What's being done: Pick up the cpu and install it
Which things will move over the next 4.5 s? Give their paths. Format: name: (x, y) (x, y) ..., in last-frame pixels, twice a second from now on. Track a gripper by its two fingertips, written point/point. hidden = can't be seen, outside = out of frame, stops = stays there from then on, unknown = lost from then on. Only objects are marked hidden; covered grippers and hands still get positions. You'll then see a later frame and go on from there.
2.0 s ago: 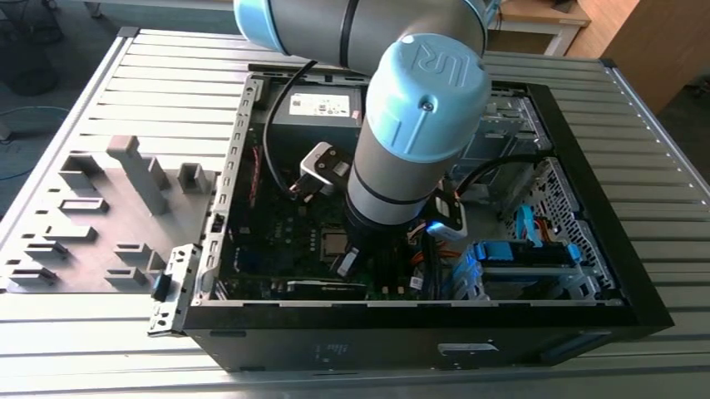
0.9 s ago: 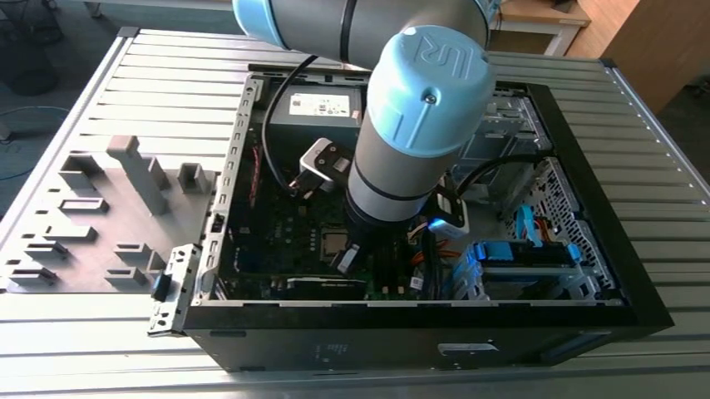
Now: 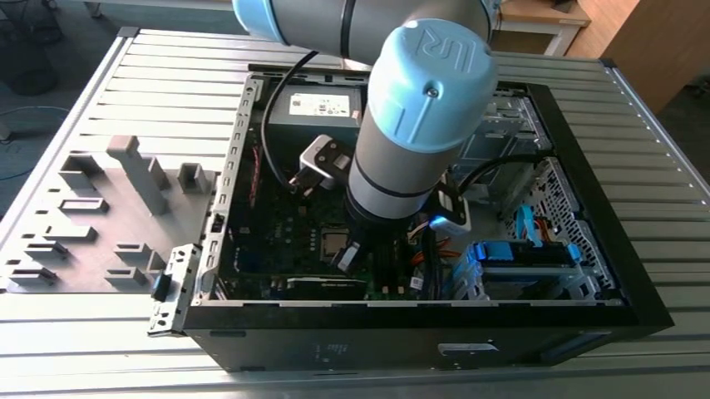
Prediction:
gripper: (364, 258)/(364, 259) (364, 258)/(364, 259) (364, 257)/(363, 258) (363, 254)/(363, 254) (363, 252)/(363, 252) (362, 250)/(362, 250) (362, 248)/(361, 248) stops

